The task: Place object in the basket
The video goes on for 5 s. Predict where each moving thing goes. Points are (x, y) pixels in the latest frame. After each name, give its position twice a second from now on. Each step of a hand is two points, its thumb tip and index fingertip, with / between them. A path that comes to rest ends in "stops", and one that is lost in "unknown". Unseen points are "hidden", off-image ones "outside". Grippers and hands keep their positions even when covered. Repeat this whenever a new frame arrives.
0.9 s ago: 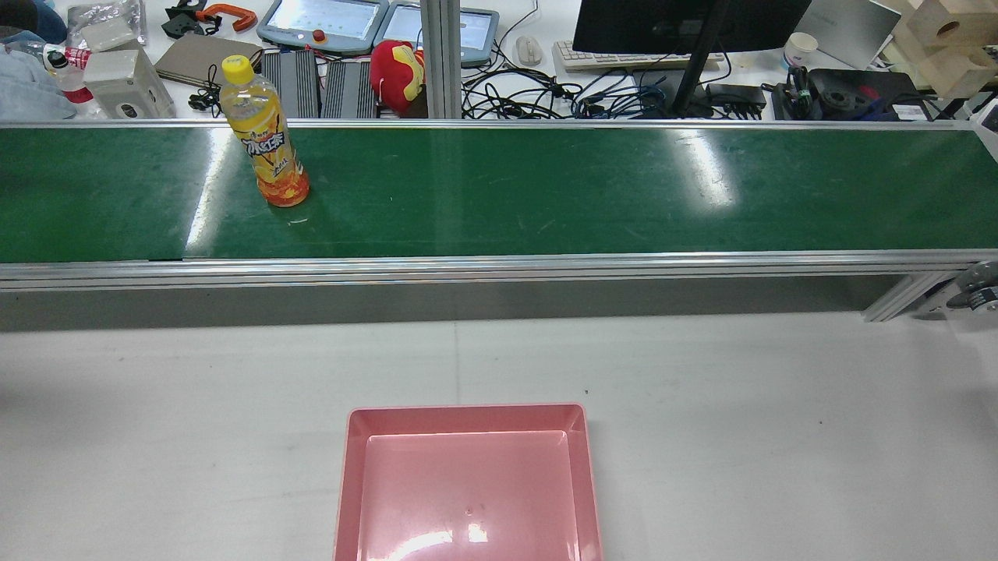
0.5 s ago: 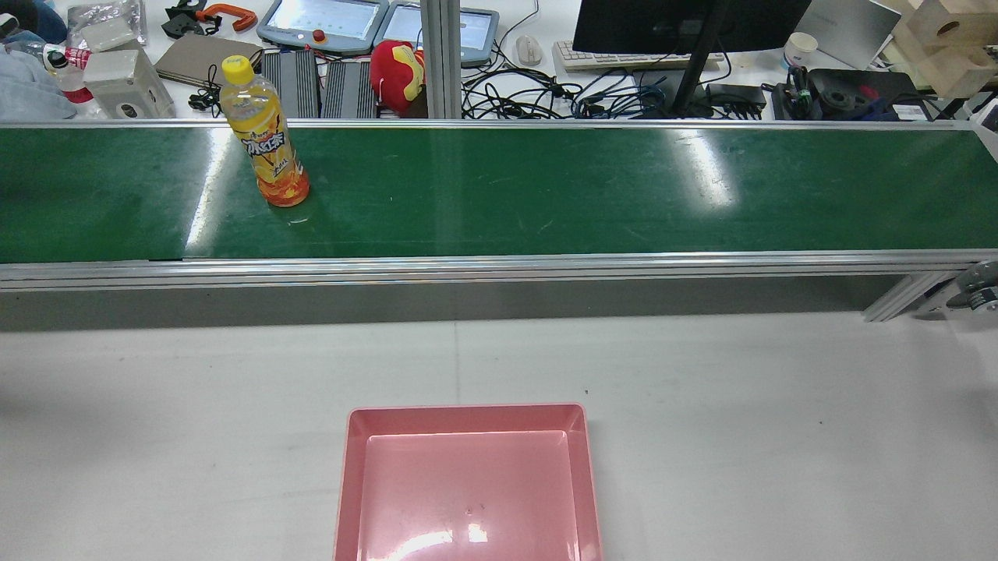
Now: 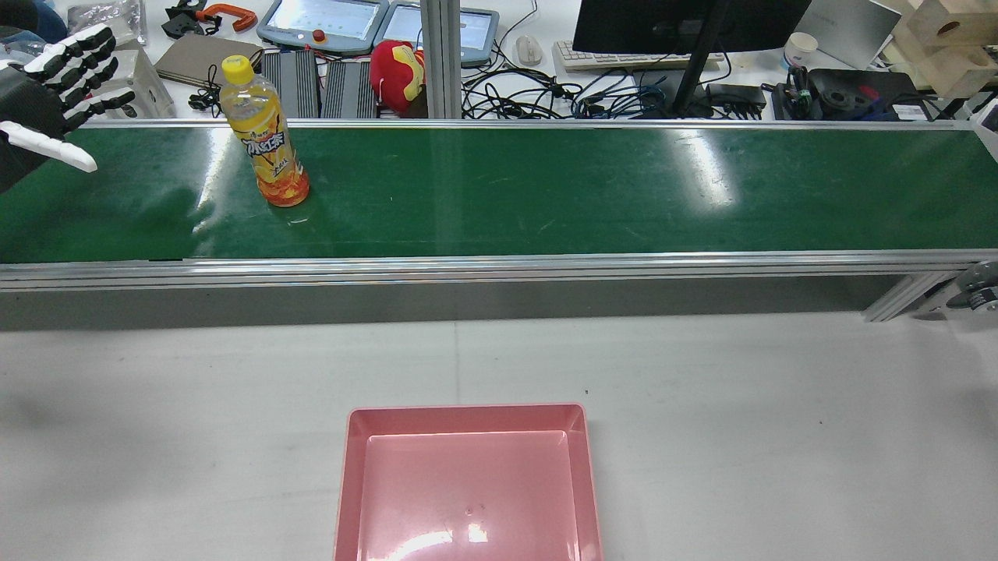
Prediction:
yellow-capped iced tea bottle: (264, 136) (264, 136) (264, 136) (264, 136) (264, 135) (268, 136) (272, 144) (276, 152) (328, 211) (397, 322) (440, 431)
black and white robot hand: (94, 165)/(109, 30) (157, 205)/(158, 66) (205, 198)/(221, 69) (243, 178)/(259, 58) (271, 161)/(286, 53) (286, 153)/(301, 66) (289, 154)/(306, 89) (293, 154)/(311, 112) (344, 218)/(369, 177) (413, 339)/(444, 292) (457, 462)/(490, 406)

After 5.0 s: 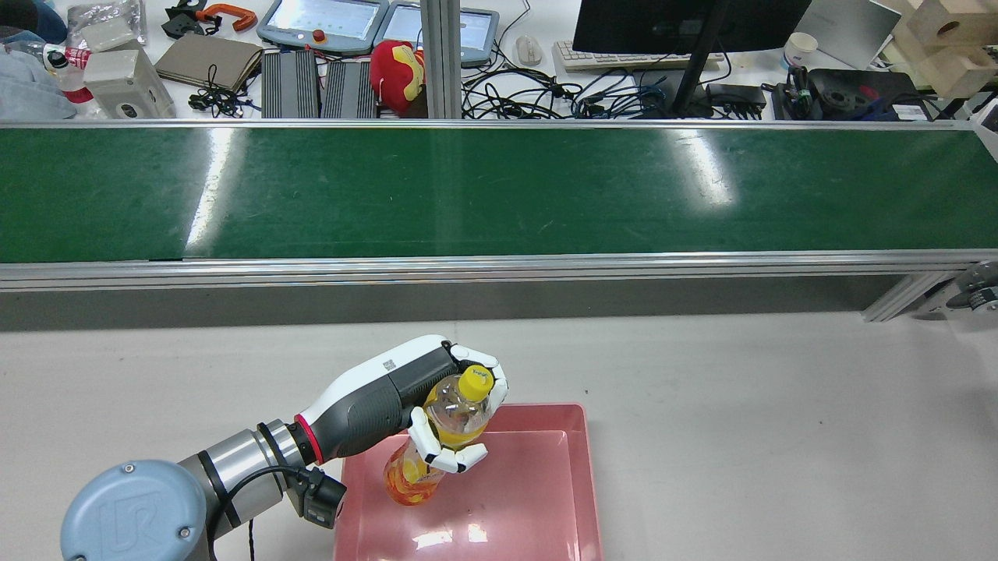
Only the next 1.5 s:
yellow-capped iced tea bottle: (441, 435) (397, 487) (370, 528) (368, 544)
black and white robot hand: (458, 466)/(491, 410) (456, 495)/(494, 382) (438, 515)/(493, 355) (415, 517)/(488, 338)

